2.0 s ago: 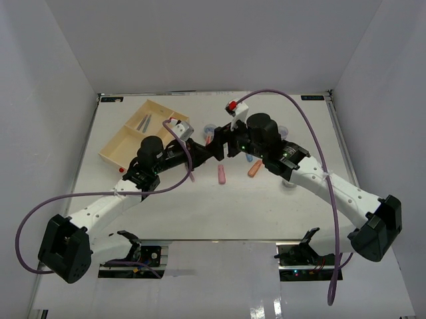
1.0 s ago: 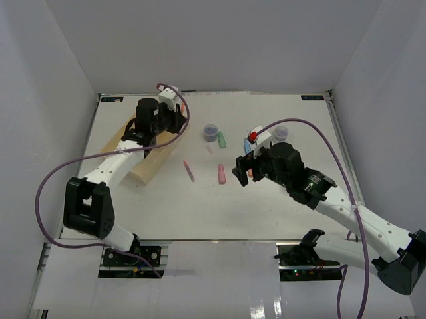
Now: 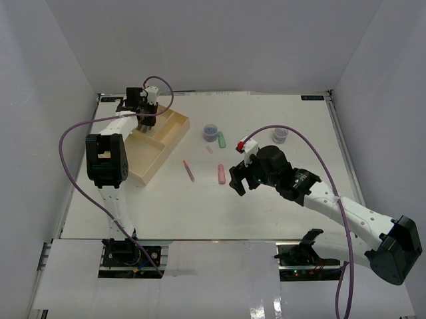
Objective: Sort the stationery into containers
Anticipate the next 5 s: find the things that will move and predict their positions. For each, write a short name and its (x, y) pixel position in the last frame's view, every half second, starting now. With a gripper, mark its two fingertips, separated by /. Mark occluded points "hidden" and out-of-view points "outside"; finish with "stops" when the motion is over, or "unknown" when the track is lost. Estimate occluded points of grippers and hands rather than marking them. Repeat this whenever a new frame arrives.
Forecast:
pink pen: (189, 171) (189, 171) (189, 171) (189, 171) (189, 171) (189, 171) (189, 171) (193, 162) (199, 150) (208, 142) (214, 150)
robot's left gripper: (151, 120)/(155, 121) (148, 113)/(159, 115) (135, 104)/(155, 102) (145, 141)/(163, 136) (170, 158)/(188, 153) (180, 170)/(195, 164) (182, 167)/(191, 164) (185, 168)/(187, 167) (191, 157)/(192, 157) (209, 136)/(210, 136) (216, 144)/(216, 145)
robot's right gripper: (230, 184)/(245, 170) (229, 184)/(244, 171) (217, 182)/(231, 168) (198, 185)/(212, 171) (207, 180)/(225, 167) (227, 184)/(246, 172) (234, 186)/(254, 175) (236, 186)/(255, 176) (231, 188)/(249, 176) (211, 178)/(225, 163) (204, 169)/(216, 152)

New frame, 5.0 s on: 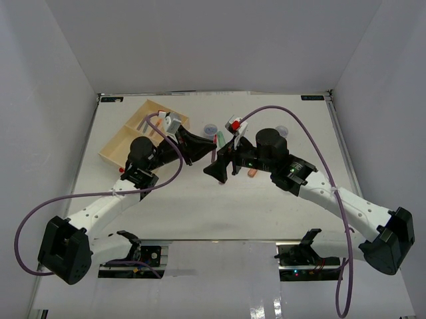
pink pen: (214, 150) (214, 155) (212, 154) (212, 154) (212, 154) (214, 154) (228, 150) (242, 154) (249, 158) (252, 162) (254, 166)
robot's left gripper: (216, 143)/(216, 144) (216, 149)/(216, 150) (212, 148)/(212, 149) (211, 149)/(211, 150) (211, 150)/(211, 151) (211, 151)/(211, 152) (205, 141)/(213, 157) (195, 128)/(214, 132) (194, 143)/(211, 142) (199, 149)/(212, 148) (203, 148)/(210, 147)
robot's right gripper: (204, 169)/(217, 153) (207, 166)/(214, 154) (204, 166)/(209, 156) (203, 165)/(207, 156) (202, 163)/(205, 157) (203, 162)/(204, 160) (219, 159)/(221, 157) (238, 161)/(239, 159) (245, 167)/(246, 165) (247, 171)/(249, 169) (249, 174)/(251, 173)

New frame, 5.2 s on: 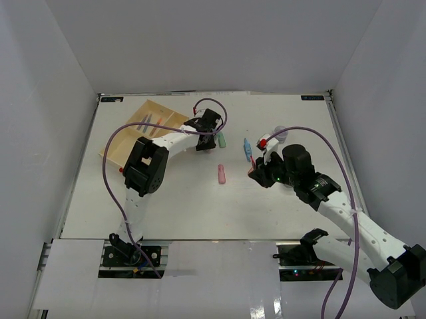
pink pen: (255, 167) (251, 167) (246, 167) (238, 163) (231, 157) (224, 152) stops
translucent pink pen cap: (209, 149) hidden hidden hidden hidden (218, 130) (218, 130) (219, 131) (220, 132) (220, 135) (220, 138)
robot's left gripper: (203, 149)/(209, 148) (205, 149)/(207, 149) (212, 137)/(213, 137) (215, 125)/(216, 126) (217, 128)/(218, 130) (219, 130)/(219, 131) (219, 130)/(220, 131) (219, 130)/(220, 132) (220, 131)/(220, 132) (221, 134)/(221, 135) (219, 133)/(221, 141)
robot's right gripper: (250, 174)/(251, 173) (249, 175)/(251, 173) (240, 175)/(241, 173) (224, 167)/(225, 165) (217, 162)/(218, 160) (215, 160)/(215, 158) (213, 160)/(214, 158) (213, 161)/(213, 159) (212, 161)/(213, 159) (212, 157)/(212, 154) (212, 157)/(212, 155)

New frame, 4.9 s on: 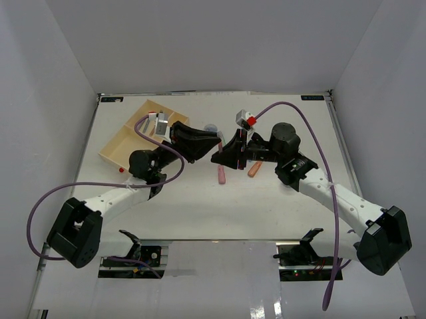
robot's left gripper: (219, 134)/(220, 138) (214, 125)/(222, 142) (220, 113)/(229, 129) (227, 125)/(232, 136) (226, 123)/(231, 134) (228, 126)/(231, 136) (229, 130)/(231, 136) (231, 133)/(231, 135) (230, 133)/(230, 135) (229, 130)/(230, 132) (229, 127)/(230, 128)
robot's right gripper: (211, 158)/(212, 155) (214, 156)/(215, 154) (216, 162)/(217, 160) (217, 165)/(217, 163) (217, 165)/(217, 163) (216, 165)/(216, 163) (216, 163)/(216, 161) (216, 162)/(216, 160) (216, 160)/(216, 158) (217, 156)/(217, 154) (218, 152)/(218, 150)

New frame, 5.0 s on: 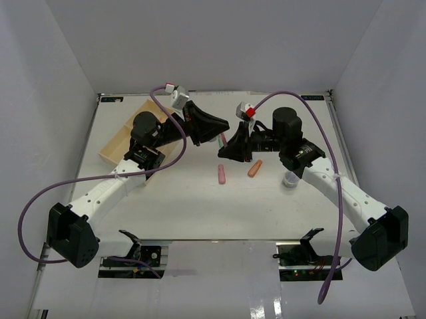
pink pen: (226, 144) (226, 142) (227, 140) (228, 137) (229, 136) (229, 134) (231, 130) (234, 131) (236, 142) (237, 147) (236, 155)
translucent pink pen cap: (222, 134) (223, 133) (224, 130) (224, 128) (225, 126) (225, 124) (226, 121) (230, 122) (233, 133) (233, 138) (234, 142)
robot's left gripper: (229, 127)/(230, 128) (231, 125)/(231, 127) (231, 123)/(232, 125) (232, 119)/(233, 121) (232, 117)/(233, 119) (232, 118)/(233, 120) (232, 115)/(233, 116) (238, 113)/(239, 115) (241, 125)/(242, 127) (240, 131)/(241, 133) (242, 141)/(243, 143)
robot's right gripper: (218, 152)/(218, 150) (218, 150)/(219, 148) (220, 148)/(220, 146) (220, 143)/(221, 141) (220, 140)/(221, 138) (222, 141)/(223, 139) (224, 137)/(224, 135) (227, 137)/(228, 135) (228, 148)/(229, 146) (228, 154)/(229, 152) (227, 152)/(229, 146)

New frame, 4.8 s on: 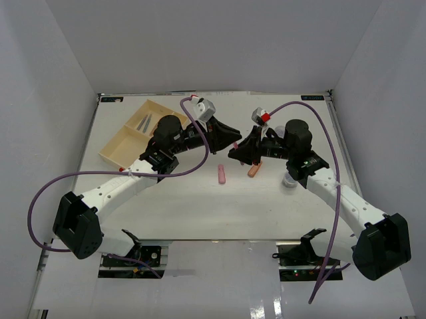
pink pen: (238, 151) (235, 159) (223, 149) (172, 112) (152, 120) (150, 122) stops
translucent pink pen cap: (234, 142) hidden (222, 141) hidden hidden hidden (150, 116) stops
robot's left gripper: (241, 135)/(242, 137) (241, 142)/(242, 144) (229, 133)/(231, 134) (176, 96)/(178, 97) (156, 101)/(158, 102) (154, 114)/(160, 117) (147, 101)/(166, 104) (200, 139)/(221, 140) (210, 169)/(227, 169) (214, 173)/(223, 174) (206, 168)/(211, 169)
robot's right gripper: (228, 153)/(229, 150) (226, 154)/(231, 142) (232, 164)/(242, 146) (240, 173)/(251, 158) (240, 179)/(251, 165) (239, 179)/(251, 166) (242, 177)/(254, 163) (246, 177)/(259, 164) (248, 183)/(262, 170) (248, 186)/(262, 174) (249, 187)/(262, 174)

